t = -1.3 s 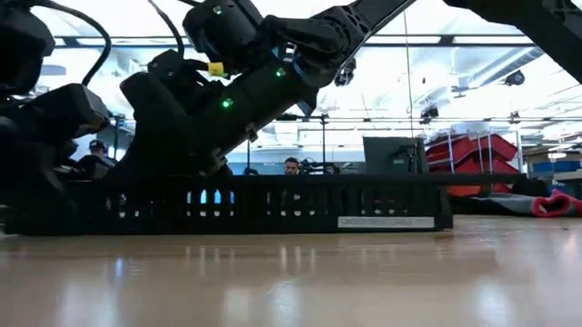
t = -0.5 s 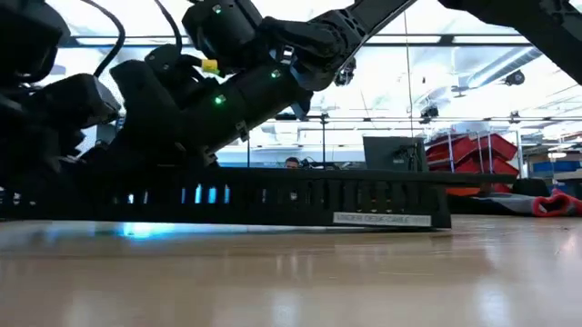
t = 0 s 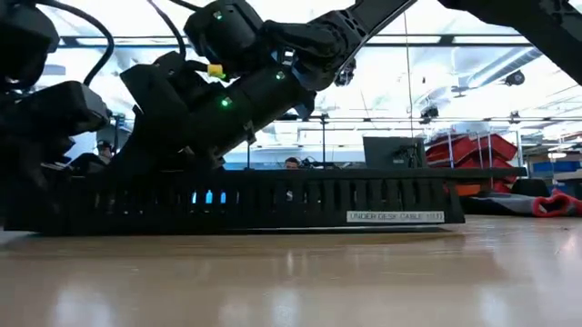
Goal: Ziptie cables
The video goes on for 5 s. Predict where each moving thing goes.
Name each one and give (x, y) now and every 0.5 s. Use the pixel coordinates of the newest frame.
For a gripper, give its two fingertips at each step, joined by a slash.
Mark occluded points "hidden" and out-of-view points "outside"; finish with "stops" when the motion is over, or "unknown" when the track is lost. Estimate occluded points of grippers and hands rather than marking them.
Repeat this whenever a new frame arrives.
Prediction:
black slotted cable tray: (236, 200) (247, 200) (259, 200) (270, 201) (272, 201) (274, 201) (281, 202) stops
bundle of coloured cables: hidden hidden hidden (18, 223) (22, 224) (25, 224) (35, 224) (40, 224) (39, 224) (32, 222) (31, 221)
left gripper: (60, 222)/(69, 211) (64, 222)/(73, 211) (69, 222)/(78, 211) (73, 222)/(82, 211) (79, 223)/(87, 212) (85, 224)/(93, 213) (95, 227)/(102, 216) (98, 228)/(105, 217) (97, 228)/(104, 217) (92, 229)/(100, 218) (91, 229)/(99, 218)

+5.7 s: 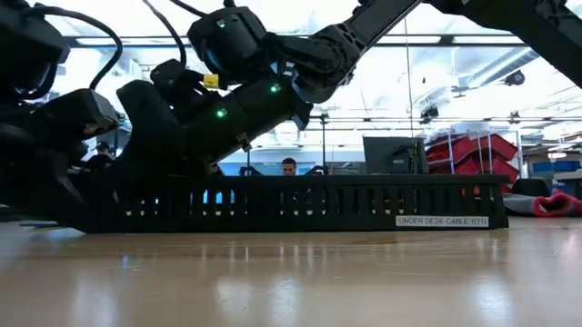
left gripper: (95, 230)/(101, 219) (95, 230)/(101, 219) (95, 230)/(101, 219) (93, 230)/(100, 218) (124, 107)/(125, 90) (127, 25)/(144, 5) outside (200, 19)/(195, 1) (152, 52)/(144, 35) (158, 87)/(150, 71) (161, 97)/(154, 81)
right gripper: (93, 194)/(102, 201) (93, 194)/(102, 201) (91, 193)/(104, 203) (90, 132)/(134, 151) outside outside (421, 36)/(422, 21) (444, 24)/(457, 1) (451, 52)/(468, 28) (448, 94)/(467, 77) (442, 67)/(459, 55)

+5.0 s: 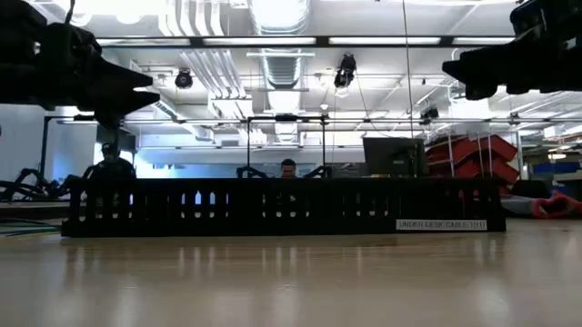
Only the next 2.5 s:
left gripper: (161, 97)/(154, 81) (161, 107)/(154, 91) (163, 121)/(156, 106) (163, 123)/(157, 109) stops
right gripper: (442, 67)/(459, 55) (442, 67)/(459, 50) (442, 68)/(458, 48) (445, 62)/(462, 42) (449, 56)/(466, 36) (451, 53)/(468, 32)

